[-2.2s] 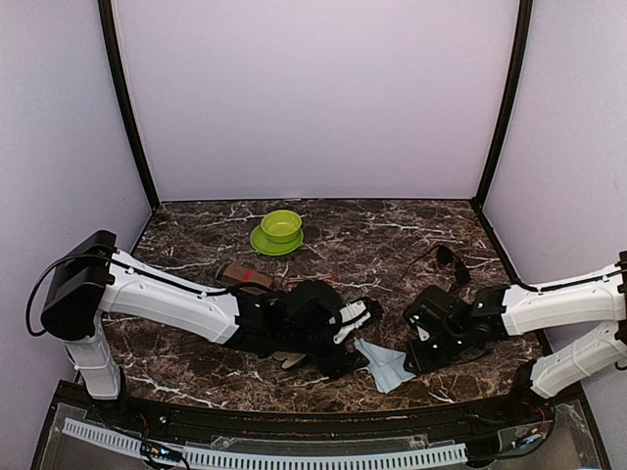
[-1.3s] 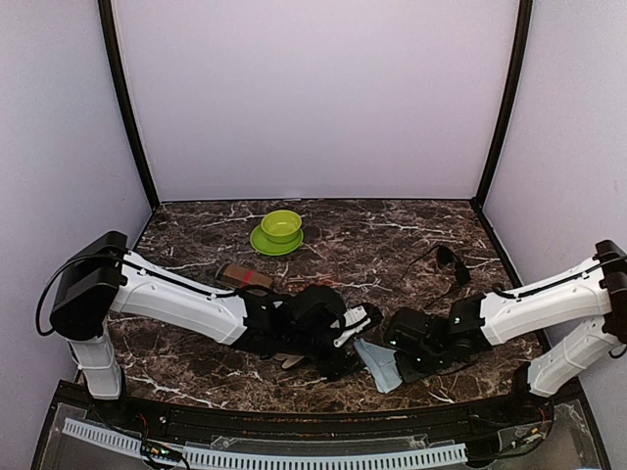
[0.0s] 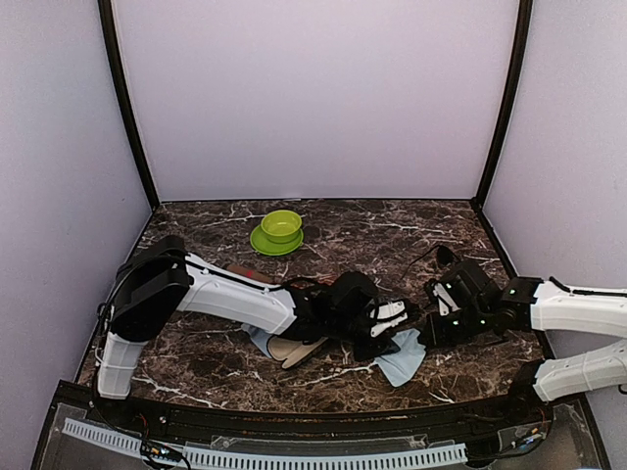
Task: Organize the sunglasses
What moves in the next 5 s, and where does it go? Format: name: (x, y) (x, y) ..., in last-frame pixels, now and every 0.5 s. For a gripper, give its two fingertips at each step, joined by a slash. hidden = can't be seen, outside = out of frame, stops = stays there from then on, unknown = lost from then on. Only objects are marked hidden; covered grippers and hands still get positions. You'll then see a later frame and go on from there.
robot's left gripper: (394, 336)/(397, 351) (394, 347)/(395, 360) (395, 352)/(395, 355) (393, 346)/(396, 357) (393, 341)/(396, 349) (396, 346)/(396, 347) (397, 345)/(398, 346) (400, 326)/(400, 326) (397, 332)/(401, 341) (394, 345)/(397, 352) (396, 348)/(398, 352)

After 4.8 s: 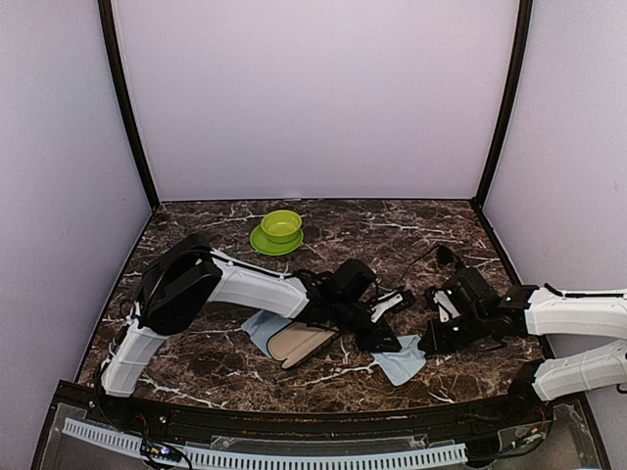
robot's left gripper: (397, 345)/(399, 350) (397, 350)/(398, 353) (398, 350)/(399, 351) (399, 344)/(401, 347) (399, 343)/(401, 345) (399, 343)/(401, 346) (399, 343)/(401, 347) (398, 347)/(400, 350) (398, 346)/(401, 349) (400, 347)/(400, 348) (400, 336)/(400, 336)

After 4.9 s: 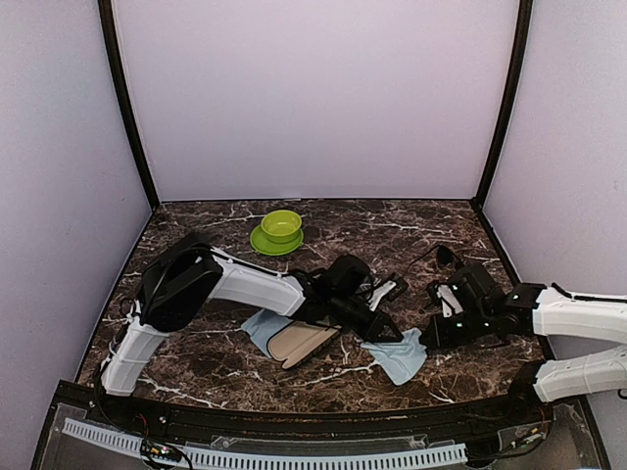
light blue cleaning cloth: (398, 355) (393, 340) (391, 351) (388, 362) (387, 366) (388, 363) (388, 365) stops
robot's left gripper: (400, 338)/(400, 338) (392, 291)/(392, 291) (376, 345)/(376, 345) (362, 355)/(363, 356) (363, 331)/(364, 332) (368, 334)/(368, 335) (366, 349)/(366, 349) (362, 362)/(362, 362) (361, 368)/(362, 369) (361, 368)/(364, 374) (363, 360)/(369, 371)
robot's right gripper: (421, 339)/(422, 339) (420, 316)/(421, 316) (419, 348)/(420, 347) (417, 351)/(418, 351) (413, 331)/(414, 330) (416, 333)/(417, 333) (410, 353)/(412, 352) (408, 363)/(413, 361) (409, 369)/(416, 366) (409, 364)/(421, 360) (406, 362)/(418, 360)

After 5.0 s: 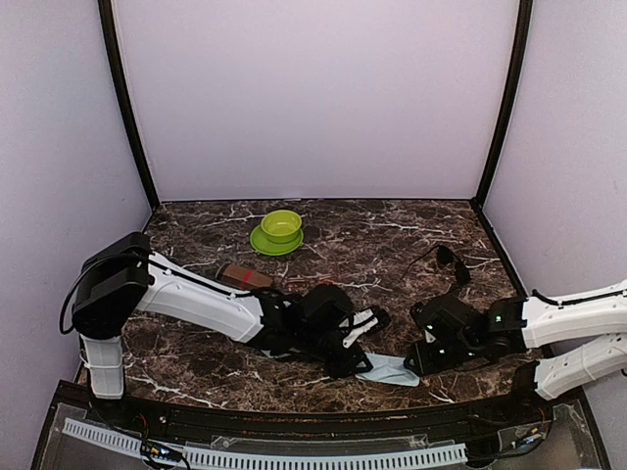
robot's left gripper: (365, 359)/(370, 369) (363, 364)/(368, 373) (360, 375)/(364, 385) (360, 376)/(362, 382) (360, 377)/(361, 379) (360, 377)/(361, 381) (359, 376)/(362, 385) (357, 374)/(361, 386) (356, 374)/(361, 386) (355, 374)/(360, 386) (359, 352)/(366, 363)
robot's right gripper: (405, 363)/(417, 360) (402, 375)/(411, 373) (401, 384)/(410, 381) (404, 386)/(414, 383) (406, 386)/(410, 385) (414, 384)/(416, 384) (413, 380)/(416, 379) (404, 384)/(410, 383) (408, 383)/(410, 383) (420, 383)/(428, 381) (420, 359)/(434, 358)

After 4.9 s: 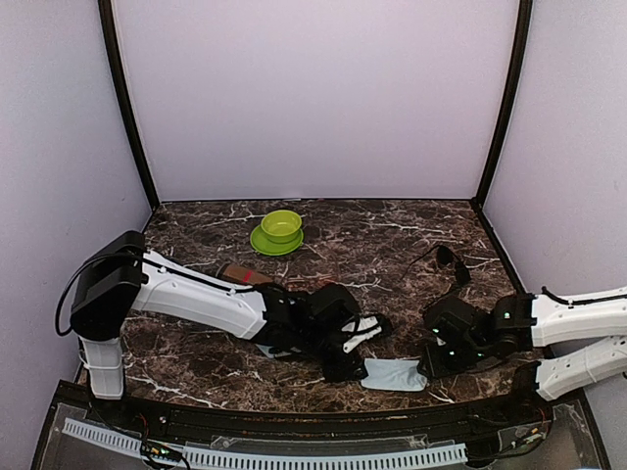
light blue cleaning cloth: (394, 375) (394, 375) (394, 375) (395, 375) (396, 373) (390, 362) (372, 346) (346, 335) (325, 335) (318, 337) (315, 340)
robot's left gripper: (359, 363)/(365, 375) (374, 344)/(381, 354) (370, 355)/(375, 364) (369, 359)/(371, 363) (371, 363)/(371, 363) (365, 357)/(365, 358) (352, 350)/(352, 350) (321, 351)/(322, 352) (302, 347)/(302, 347) (292, 357)/(293, 357) (292, 361)/(293, 361)
robot's right gripper: (419, 368)/(433, 365) (419, 357)/(433, 355) (419, 363)/(430, 362) (420, 362)/(426, 361) (422, 360)/(426, 359) (416, 345)/(417, 345) (395, 325)/(397, 324) (358, 311)/(359, 310) (328, 303)/(329, 303) (323, 314)/(324, 313) (325, 318)/(326, 317)

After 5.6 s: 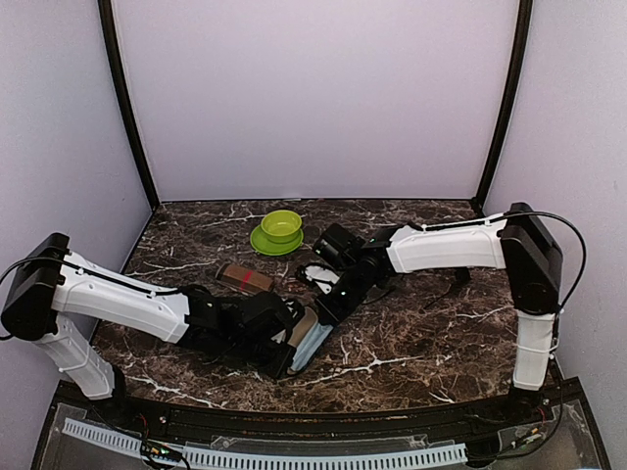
robot's left gripper: (290, 363)/(291, 364) (292, 364)/(292, 364) (292, 364)/(292, 364) (292, 364)/(292, 364) (292, 364)/(292, 365) (283, 365)/(292, 370) (282, 360)/(294, 366) (290, 341)/(303, 349) (293, 335)/(305, 344) (297, 344)/(309, 353) (299, 347)/(311, 357)
robot's right gripper: (323, 321)/(324, 321) (323, 321)/(324, 320) (323, 322)/(323, 321) (323, 324)/(324, 323) (322, 325)/(323, 323) (321, 324)/(326, 319) (320, 316)/(326, 312) (328, 320)/(332, 316) (335, 319)/(339, 316) stops

